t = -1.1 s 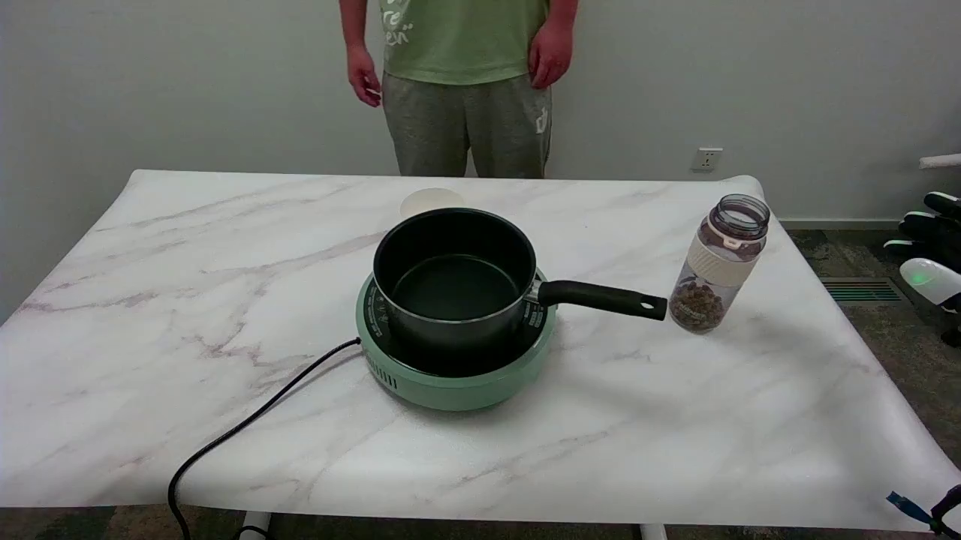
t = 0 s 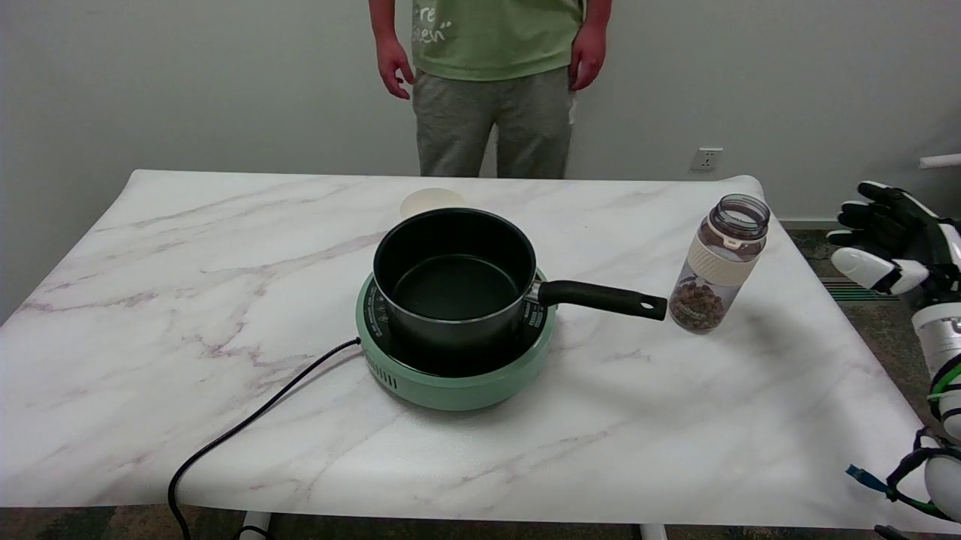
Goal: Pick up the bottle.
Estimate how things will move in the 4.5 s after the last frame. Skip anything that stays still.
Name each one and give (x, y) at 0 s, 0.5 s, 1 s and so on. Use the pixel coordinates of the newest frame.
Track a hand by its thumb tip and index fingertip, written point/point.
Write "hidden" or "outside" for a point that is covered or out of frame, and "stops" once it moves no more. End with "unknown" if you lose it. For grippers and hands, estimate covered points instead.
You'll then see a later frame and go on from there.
clear bottle with beige sleeve: (718, 264) (718, 264) (718, 264) (718, 264) (718, 264) (716, 267) (715, 267) (718, 237) (706, 180) (656, 129)
robot hand: (835, 256)/(860, 187) (784, 268)/(801, 199) (740, 278)/(751, 210) (721, 283)/(736, 218) (700, 280)/(718, 226) (685, 270)/(709, 228) (683, 270)/(707, 228) (691, 237)/(710, 197) (676, 181)/(695, 141) (620, 138)/(641, 90)
human hand on the left: (411, 81)/(407, 98) (558, 73)/(552, 88) (676, 67)/(668, 81) outside outside outside outside outside outside outside
human hand on the right: (572, 79)/(574, 90) (758, 83)/(755, 102) (907, 85)/(901, 111) outside outside outside outside outside outside outside

